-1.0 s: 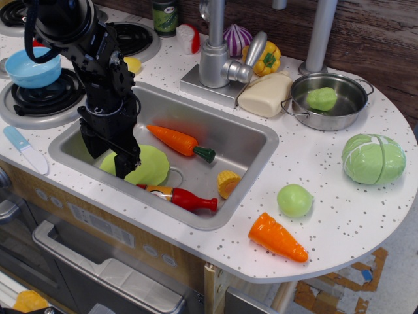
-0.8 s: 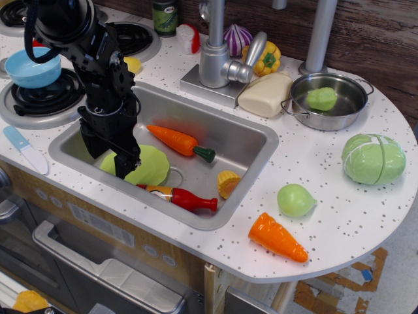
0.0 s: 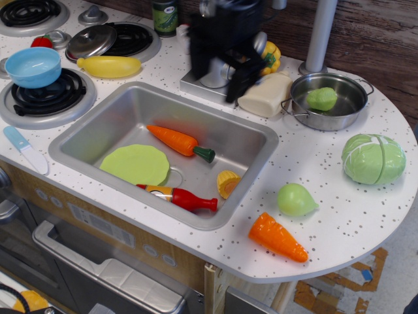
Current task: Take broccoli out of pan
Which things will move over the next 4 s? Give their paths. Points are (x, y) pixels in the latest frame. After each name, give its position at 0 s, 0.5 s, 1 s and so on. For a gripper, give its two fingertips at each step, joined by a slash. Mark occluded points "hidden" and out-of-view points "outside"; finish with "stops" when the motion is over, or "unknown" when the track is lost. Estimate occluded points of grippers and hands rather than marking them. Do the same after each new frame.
green toy broccoli: (322, 99) (322, 99) (322, 99) (322, 99) (323, 98) (322, 90) (330, 64) (315, 96) (306, 135)
black robot gripper: (198, 78)/(230, 101) (274, 69)/(308, 90) (307, 81)/(342, 99) (313, 86)/(347, 104) (304, 94)/(336, 111) (305, 89)/(335, 105) (312, 63)/(341, 80) (295, 96)/(327, 113) (285, 136)/(319, 153)

